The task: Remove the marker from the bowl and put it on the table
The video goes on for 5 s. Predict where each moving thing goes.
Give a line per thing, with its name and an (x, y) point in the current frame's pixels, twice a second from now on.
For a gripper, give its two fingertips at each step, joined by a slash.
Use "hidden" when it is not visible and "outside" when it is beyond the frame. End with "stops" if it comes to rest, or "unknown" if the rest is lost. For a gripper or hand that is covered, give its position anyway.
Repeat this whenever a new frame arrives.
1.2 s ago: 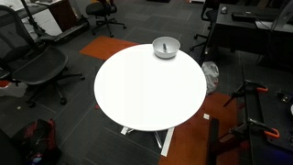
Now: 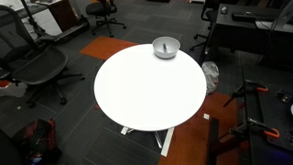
gripper: outside outside outside/(239, 1) (223, 2)/(213, 4) (203, 15)/(189, 17) (188, 27)/(175, 29) (180, 33)/(166, 34) (175, 38)/(162, 40) (172, 42)/(160, 44) (172, 45)/(160, 47) (168, 48)/(163, 49)

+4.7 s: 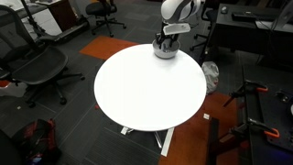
teal marker: (165, 48) (165, 48) (168, 45) (171, 40) (175, 41) (179, 60) (175, 77) (166, 84) (158, 88) (152, 93) (152, 98)
gripper: (171, 46)/(161, 48) (167, 49)/(164, 49) (167, 46)/(165, 47) (170, 35)/(167, 36) (174, 36)/(171, 37) (178, 58)/(175, 59) (172, 75)/(170, 77) (161, 80)/(159, 83) (152, 84)/(150, 86) (150, 89)/(148, 92) (150, 95)/(148, 97)

